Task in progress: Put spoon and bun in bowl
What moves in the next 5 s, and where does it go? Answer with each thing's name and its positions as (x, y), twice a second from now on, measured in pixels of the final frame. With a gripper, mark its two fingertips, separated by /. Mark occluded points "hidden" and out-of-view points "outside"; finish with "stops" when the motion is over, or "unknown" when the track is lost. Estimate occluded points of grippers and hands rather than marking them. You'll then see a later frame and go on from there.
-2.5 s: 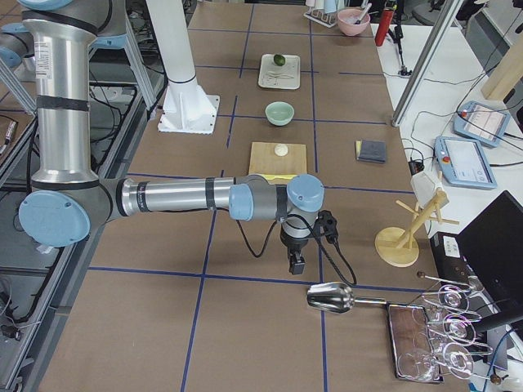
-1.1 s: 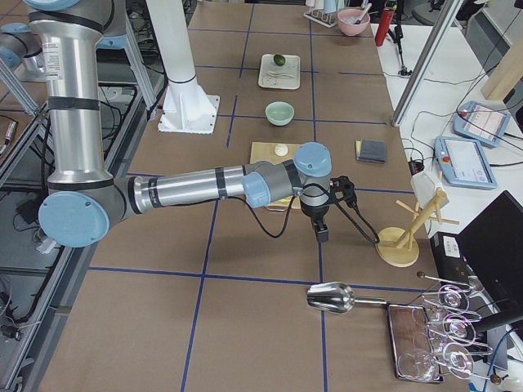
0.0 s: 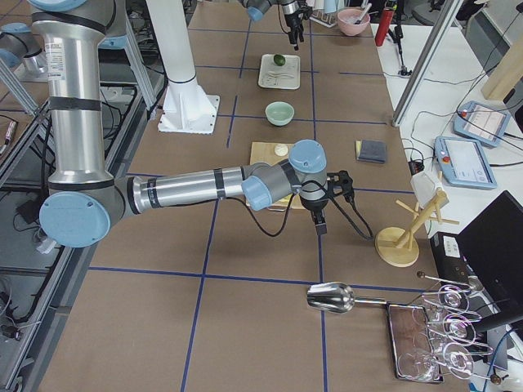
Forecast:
white spoon: (279, 76) (279, 76) (279, 76) (279, 76) (279, 76) (281, 80) (284, 88) (286, 96) (285, 105) (284, 109) (284, 109)
robot's left gripper: (302, 43)/(297, 51) (292, 63)/(290, 72) (289, 69)/(287, 78) (288, 72)/(287, 79) (288, 75)/(287, 77) (288, 73)/(288, 75) (295, 77)/(296, 78) (293, 97)/(295, 98) (288, 100)/(291, 103) (287, 76)/(289, 85) (312, 37)/(306, 46)
robot's right gripper: (315, 206)/(321, 231) (313, 208)/(319, 233) (313, 209)/(319, 233) (313, 208)/(319, 233) (313, 208)/(319, 233) (313, 208)/(319, 233) (313, 208)/(319, 233) (314, 208)/(319, 233) (314, 207)/(319, 232) (313, 195)/(320, 219) (309, 178)/(319, 200)

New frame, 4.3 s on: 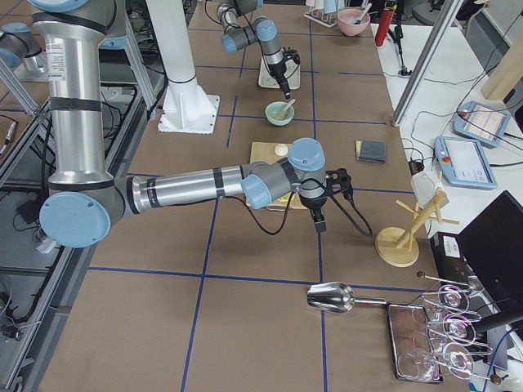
white bun: (281, 149) hidden (281, 149) (281, 149) (281, 149) (281, 149) (281, 149) (282, 138) (282, 121) (283, 107) hidden
robot's left gripper: (285, 91)/(289, 98) (301, 56)/(298, 66) (319, 14)/(311, 22) outside outside stops
robot's right gripper: (314, 203)/(320, 228) (310, 186)/(319, 209) (305, 167)/(316, 188) (301, 139)/(310, 159) (287, 136)/(293, 153) (280, 138)/(285, 152) (282, 148)/(283, 153) (284, 136)/(285, 139) (286, 108)/(286, 109) (283, 102)/(284, 109) (282, 97)/(285, 110)

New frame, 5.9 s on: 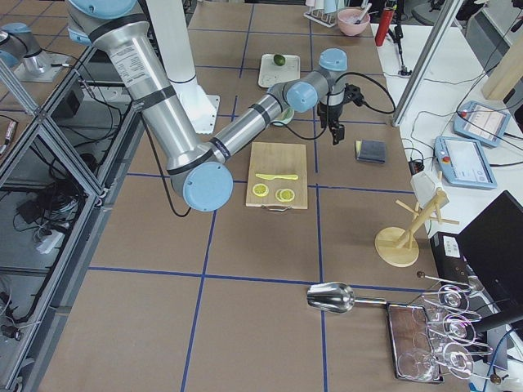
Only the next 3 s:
robot's right gripper: (323, 128)/(334, 143) (323, 182)/(339, 201) (288, 240)/(295, 267) (280, 248)/(285, 277) stops

